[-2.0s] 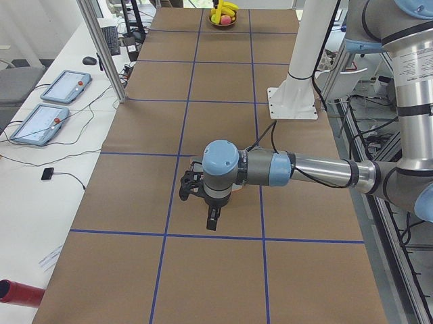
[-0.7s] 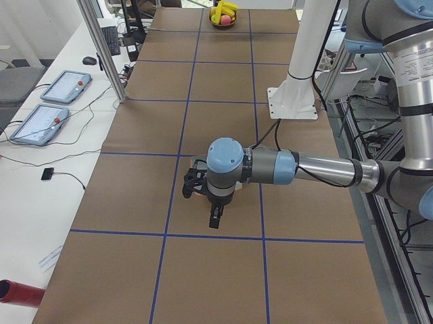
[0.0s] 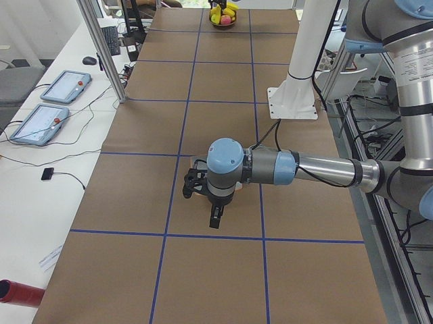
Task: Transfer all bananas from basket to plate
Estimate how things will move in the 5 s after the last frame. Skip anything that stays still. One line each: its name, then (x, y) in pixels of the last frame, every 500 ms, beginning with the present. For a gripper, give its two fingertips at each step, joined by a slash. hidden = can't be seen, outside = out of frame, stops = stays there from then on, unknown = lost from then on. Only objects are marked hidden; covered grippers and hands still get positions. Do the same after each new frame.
yellow banana: (217, 15) (217, 14) (217, 14) (214, 12) (207, 11) (195, 12) (186, 25) (185, 40) (193, 50) (202, 61) (200, 68)
robot's left gripper: (215, 224)/(221, 199) (219, 225)/(224, 201) (220, 226)/(225, 202) (220, 226)/(225, 202) (220, 226)/(225, 202) (217, 223)/(222, 199) (196, 211)/(206, 189) (178, 190)/(188, 168) (174, 153)/(179, 132) (177, 118)/(174, 98) (188, 96)/(180, 78)
robot's right gripper: (221, 14)/(212, 10) (223, 13)/(214, 10) (222, 13)/(216, 10) (220, 12)/(215, 10) (213, 7)/(208, 5) (200, 7)/(196, 5) (189, 23)/(185, 20) (186, 44)/(184, 41) (190, 58)/(187, 56) (197, 66)/(194, 63) (198, 69)/(194, 64)

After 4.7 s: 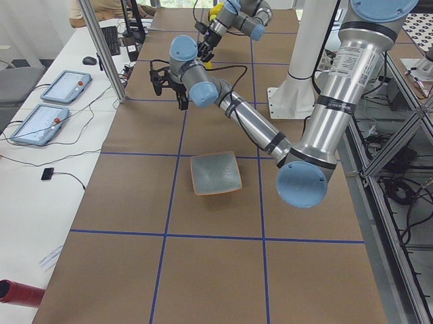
yellow banana: (205, 65) (197, 71) (192, 75) (195, 75) (197, 76) (197, 76) (198, 83) (203, 104) (207, 125) (211, 141) (214, 155)
robot's left gripper: (181, 107)/(176, 88) (191, 90)/(183, 73) (196, 82)/(187, 66) (198, 81)/(189, 65) (201, 83)/(193, 68) (199, 81)/(196, 74) (199, 83)/(196, 76) (201, 101)/(198, 94) (205, 134)/(203, 127) (210, 161)/(209, 153) (211, 173)/(211, 166)
robot's right gripper: (198, 67)/(194, 63) (198, 72)/(194, 67) (201, 76)/(197, 71) (205, 77)/(201, 72) (206, 76)/(201, 70) (206, 75)/(202, 70) (209, 70)/(200, 61) (195, 61)/(187, 53) (187, 47)/(181, 40) (185, 38)/(179, 30) (186, 36)/(179, 28)

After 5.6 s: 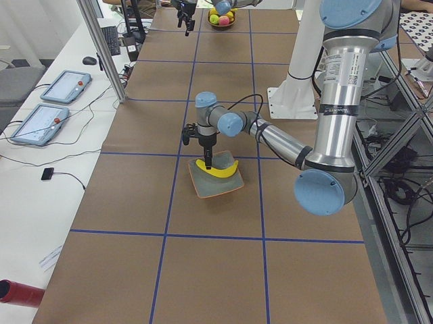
robot's left gripper: (209, 168)/(209, 160) (204, 165)/(205, 153) (202, 154)/(204, 141) (201, 151)/(203, 137) (200, 146)/(202, 132) (199, 142)/(201, 129) stops
robot's right gripper: (186, 36)/(179, 29) (187, 36)/(180, 28) (192, 25)/(184, 18) (201, 10)/(196, 4) outside (232, 0)/outside (231, 3)/outside (226, 3)/outside (226, 7)/(227, 2) (229, 8)/(230, 3) (229, 9)/(230, 5)

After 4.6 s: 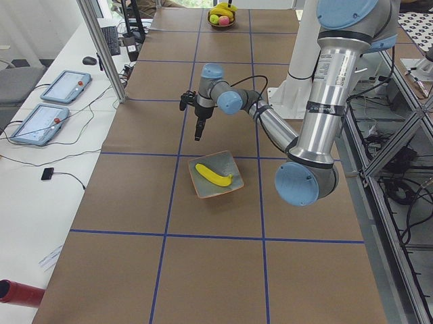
yellow banana: (228, 6) (228, 6) (227, 4) (226, 1) hidden hidden hidden (183, 14) (184, 30) (185, 46) (190, 54)
robot's left gripper: (197, 140)/(201, 128) (197, 140)/(200, 128) (196, 139)/(200, 127) (197, 139)/(200, 127) (198, 138)/(202, 125) (196, 128)/(200, 115) (195, 112)/(199, 99) (197, 90)/(198, 76) (197, 74)/(195, 56) (198, 65)/(194, 46) (198, 62)/(193, 44)
robot's right gripper: (229, 8)/(230, 3) (229, 9)/(230, 5) (229, 9)/(230, 6) (227, 6)/(227, 3) outside outside (197, 1)/outside (188, 20)/(185, 18) (190, 44)/(187, 42) (201, 53)/(197, 53) (212, 60)/(208, 61)

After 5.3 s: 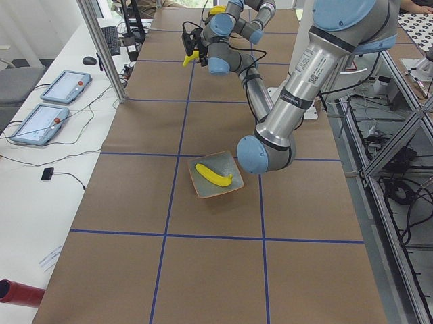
yellow banana: (194, 56) (195, 56) (196, 55) (196, 57) (197, 71) (201, 107) (205, 143) (206, 157) (210, 165) (217, 170) (218, 170)
robot's left gripper: (198, 63)/(193, 44) (200, 63)/(195, 44) (200, 60)/(196, 46) (198, 59)/(196, 51) (197, 71)/(195, 63) (197, 108)/(195, 100) (197, 145)/(196, 137) (197, 163)/(197, 156) (201, 167)/(201, 158) (201, 164)/(202, 148) (200, 158)/(202, 143)
robot's right gripper: (215, 60)/(211, 61) (216, 58)/(212, 60) (216, 58)/(212, 60) (216, 56)/(211, 59) (207, 51)/(200, 54) (192, 45)/(188, 43) (189, 39)/(185, 34) (188, 35)/(183, 30) (187, 35)/(183, 30) (187, 32)/(183, 26) (192, 22)/(187, 16)

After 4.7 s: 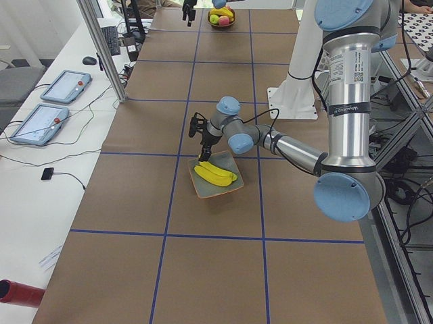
yellow banana: (223, 11) (223, 11) (223, 11) (223, 11) (223, 11) (223, 11) (223, 11) (220, 10) (216, 8) (207, 10) (191, 16)
robot's left gripper: (201, 161)/(202, 145) (200, 158)/(202, 142) (199, 155)/(201, 140) (198, 154)/(201, 138) (198, 153)/(200, 137) (198, 153)/(200, 137) (198, 152)/(201, 137) (198, 152)/(200, 137) (198, 152)/(201, 137) (198, 152)/(201, 137) (196, 143)/(198, 127)
robot's right gripper: (189, 28)/(184, 22) (196, 18)/(191, 12) (210, 8)/(208, 3) (222, 8)/(223, 3) (223, 9)/(226, 5) (221, 13)/(224, 9) (220, 14)/(223, 10) (220, 14)/(221, 12) (216, 11)/(217, 9) (207, 6)/(208, 4) (192, 18)/(192, 16)

